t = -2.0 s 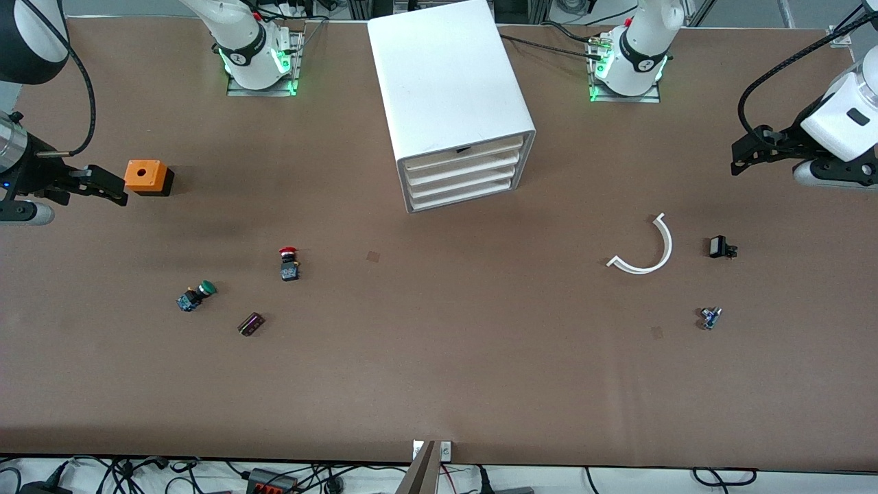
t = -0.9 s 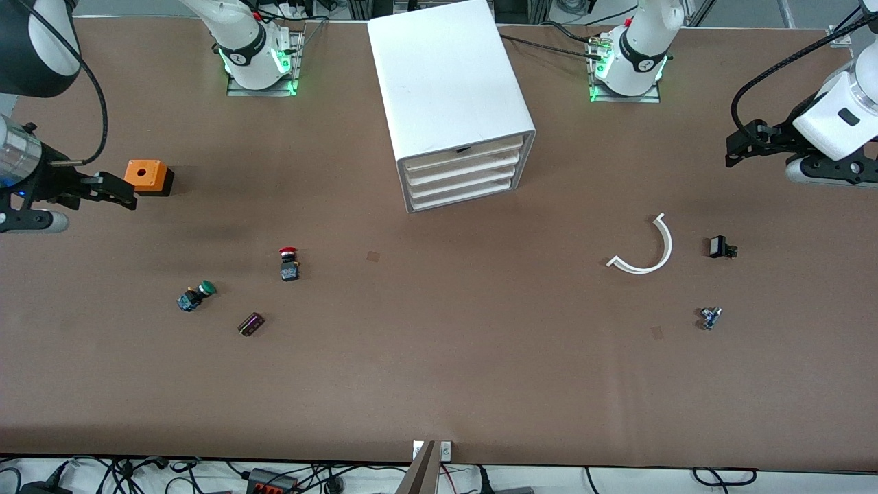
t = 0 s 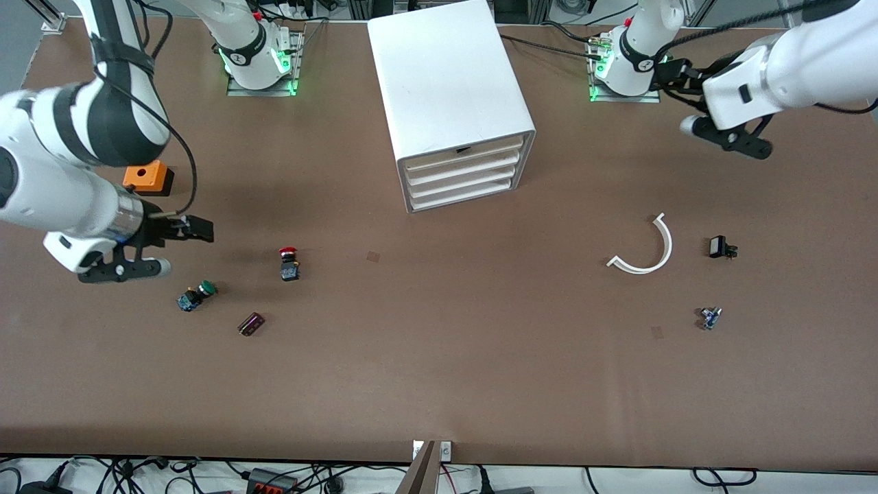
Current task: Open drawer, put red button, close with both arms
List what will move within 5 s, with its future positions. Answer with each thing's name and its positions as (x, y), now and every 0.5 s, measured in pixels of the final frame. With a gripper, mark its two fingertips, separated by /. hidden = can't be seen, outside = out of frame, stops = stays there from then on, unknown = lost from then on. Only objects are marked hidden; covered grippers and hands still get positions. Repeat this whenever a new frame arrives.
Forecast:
white cabinet drawer: (457, 130) (457, 130) (457, 130) (457, 130) (457, 130) (459, 141) (463, 161) (467, 180) stops
robot's left gripper: (650, 86)/(694, 104) (597, 158)/(617, 181) (538, 196)/(548, 216) (499, 169)/(503, 185) (497, 159)/(499, 169) (495, 166)/(496, 169) (514, 210)/(515, 214) (523, 211)/(526, 230) (552, 200)/(568, 222) (601, 205)/(634, 224) (630, 226)/(668, 244)
robot's right gripper: (165, 243)/(210, 238) (220, 267)/(259, 260) (256, 274)/(293, 266) (267, 272)/(302, 264) (266, 268)/(300, 261) (278, 264)/(293, 261) (283, 287)/(299, 283) (297, 282)/(316, 274) (372, 249)/(391, 241) (430, 215)/(447, 208) (456, 202)/(473, 198)

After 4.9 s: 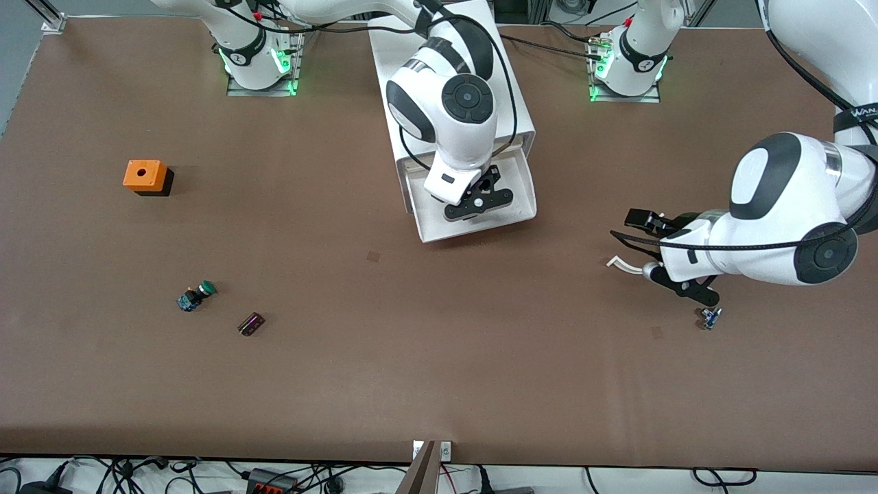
red push button: hidden hidden hidden (469, 203) (469, 203) (469, 203) (468, 200) (462, 178) (459, 166) stops
white cabinet drawer: (468, 185) (468, 185) (468, 185) (468, 185) (468, 185) (468, 185) (466, 182) (462, 155) (458, 137) stops
robot's left gripper: (629, 222)/(667, 240) (630, 239)/(670, 251) (626, 243)/(667, 251) (604, 263)/(646, 265) (539, 272)/(579, 270) (488, 263)/(526, 257) (462, 232)/(499, 226) (463, 202)/(499, 195) (462, 190)/(498, 184) (459, 184)/(495, 177) (460, 183)/(496, 176)
robot's right gripper: (454, 201)/(471, 197) (458, 203)/(475, 199) (452, 205)/(480, 199) (404, 243)/(449, 243) (294, 282)/(341, 292) (204, 288)/(254, 293) (116, 268)/(169, 273) (63, 237)/(114, 244) (53, 205)/(105, 210) (66, 195)/(118, 199) (73, 189)/(123, 192)

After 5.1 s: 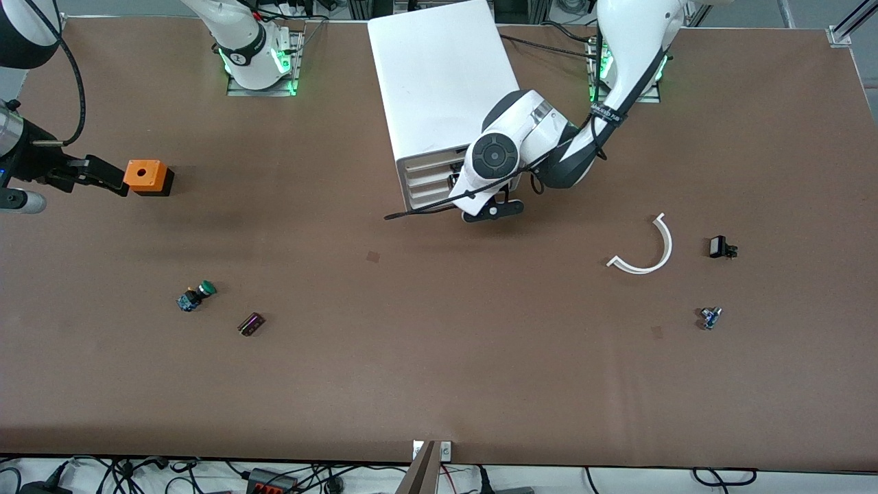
robot's left gripper: (461, 183)/(498, 176) (495, 204)/(535, 196) (581, 230)/(628, 229) (673, 199)/(727, 207) (723, 197)/(777, 204) (726, 198)/(779, 202) (726, 187)/(778, 188) (726, 182)/(779, 183) stops
robot's right gripper: (74, 188)/(124, 191) (76, 183)/(127, 186) (73, 180)/(124, 182) (72, 180)/(123, 182) (70, 180)/(122, 182) (69, 180)/(121, 182) (74, 181)/(126, 183) (75, 182)/(126, 183) (74, 181)/(126, 183) (76, 178)/(127, 179) (79, 172)/(130, 173)

